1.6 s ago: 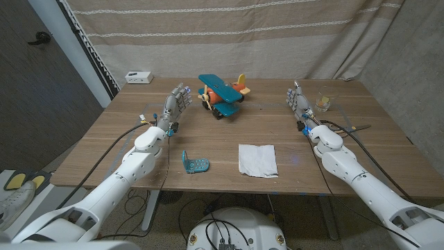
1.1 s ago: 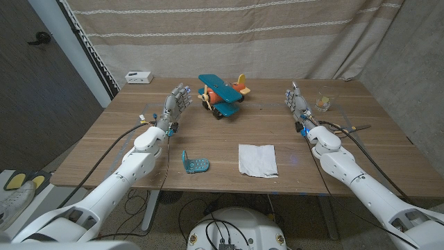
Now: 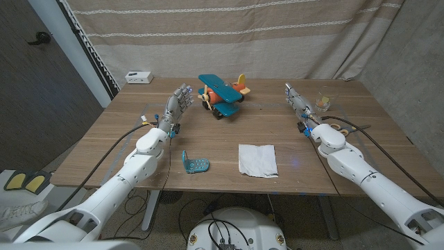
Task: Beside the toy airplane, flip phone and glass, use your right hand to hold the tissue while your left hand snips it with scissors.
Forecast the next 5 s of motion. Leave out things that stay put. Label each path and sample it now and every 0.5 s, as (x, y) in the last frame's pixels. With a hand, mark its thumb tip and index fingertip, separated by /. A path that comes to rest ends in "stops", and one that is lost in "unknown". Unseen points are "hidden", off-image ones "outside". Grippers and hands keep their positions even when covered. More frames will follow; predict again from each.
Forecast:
right robot hand: (287, 84)/(287, 90) (284, 85)/(287, 88) (281, 86)/(288, 86) (281, 88)/(289, 86) (282, 89)/(291, 86) (282, 91)/(293, 85) (283, 93)/(295, 85) (285, 94)/(297, 85) (287, 96)/(299, 85) (288, 97)/(301, 85) (289, 100)/(303, 86)

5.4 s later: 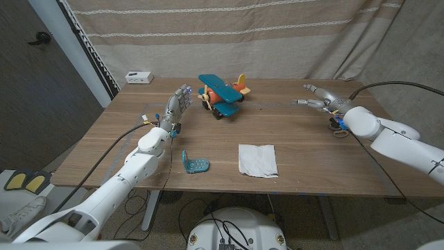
right robot hand: (292, 101)/(305, 86) (294, 103)/(305, 87) (296, 104)/(307, 87) (300, 105)/(310, 89) (303, 107)/(313, 89) (306, 107)/(316, 90) (308, 109)/(318, 91) (311, 110)/(320, 92) (314, 112)/(322, 93) (319, 114)/(326, 95) (323, 116)/(329, 97)

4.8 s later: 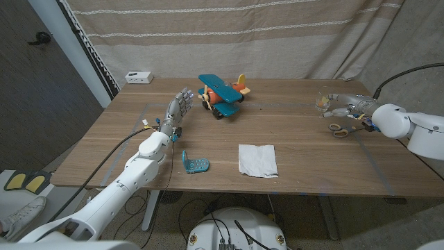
right robot hand: (322, 115)/(328, 97) (326, 117)/(331, 98) (330, 119)/(333, 100) (334, 121)/(337, 102) (337, 123)/(340, 104) (340, 124)/(341, 106) (342, 126)/(343, 108) (344, 127)/(345, 109) (346, 128)/(346, 111) (349, 129)/(349, 113) (351, 129)/(349, 113)

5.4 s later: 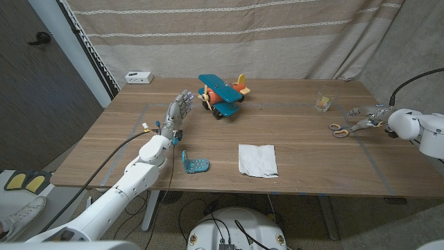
right robot hand: (351, 129)/(348, 114) (350, 130)/(345, 117) (351, 130)/(345, 117) (352, 130)/(345, 118) (353, 130)/(346, 119) (354, 131)/(346, 120) (353, 132)/(347, 122) stops

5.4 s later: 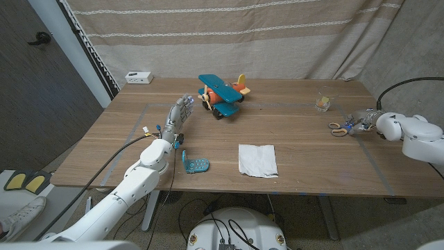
scissors with grey and orange handles: (348, 128) (347, 128) (346, 127) (346, 127) (344, 127) (340, 120) (335, 113) (329, 107) (324, 102) (321, 98) (315, 96)
right robot hand: (349, 133)/(347, 125) (348, 133)/(346, 125) (348, 132)/(345, 124) (347, 133)/(345, 125) (346, 133)/(343, 125) (342, 126)/(340, 119) (337, 120)/(335, 111) (332, 113)/(329, 105) (327, 108)/(324, 100) (324, 105)/(320, 97) (317, 104)/(314, 95)

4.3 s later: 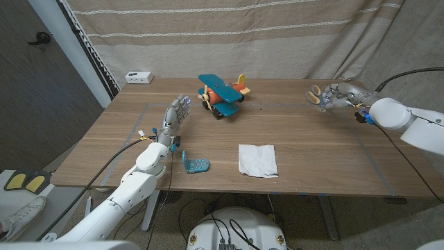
scissors with grey and orange handles: (323, 100) (318, 96) (310, 96) (306, 95) (303, 93) (302, 91) (302, 88) (302, 87) (301, 82) (298, 81) (297, 80)
left robot hand: (181, 95)/(187, 97) (179, 95)/(186, 97) (176, 96)/(183, 98) (176, 95)/(184, 97) (176, 93)/(185, 96) (177, 91)/(186, 94) (179, 88)/(188, 92) (182, 88)/(191, 91) (184, 86)/(195, 90) (188, 83)/(199, 87) (193, 81)/(205, 86)
right robot hand: (326, 107)/(322, 99) (321, 104)/(317, 95) (313, 104)/(310, 95) (309, 103)/(306, 94) (306, 101)/(303, 91) (305, 99)/(302, 89) (305, 97)/(302, 86) (305, 95)/(302, 85) (304, 91)/(301, 81) (302, 89)/(298, 79) (300, 88)/(297, 79)

